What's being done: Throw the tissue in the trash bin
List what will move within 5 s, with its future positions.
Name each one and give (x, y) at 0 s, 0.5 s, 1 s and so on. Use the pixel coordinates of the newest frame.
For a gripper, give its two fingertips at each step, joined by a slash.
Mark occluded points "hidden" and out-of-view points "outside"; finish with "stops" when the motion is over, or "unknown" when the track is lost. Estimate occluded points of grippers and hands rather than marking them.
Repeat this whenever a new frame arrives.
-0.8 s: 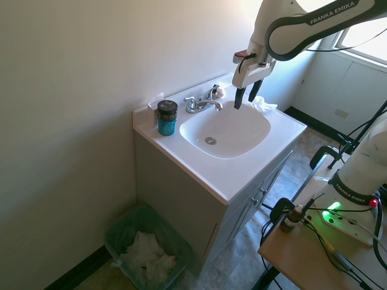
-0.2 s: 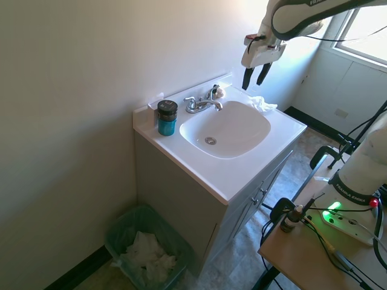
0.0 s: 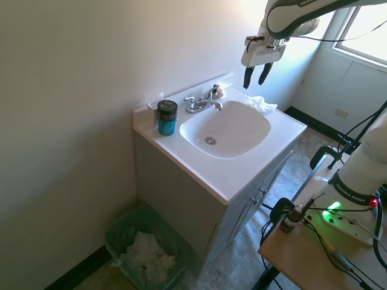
crumpled white tissue: (262, 104) (262, 104) (262, 104) (262, 104) (261, 105) (260, 104) (256, 90) (234, 84) (203, 102) (169, 135) (161, 150)
gripper: (260, 84)/(246, 88) (266, 95)/(252, 97) (268, 105)/(254, 107) (267, 108)/(253, 109) (265, 108)/(255, 109) (260, 108)/(255, 108) (255, 93)/(255, 93) (235, 81)/(235, 81) (196, 103)/(196, 103) (167, 139)/(167, 139) (160, 158)/(160, 158)

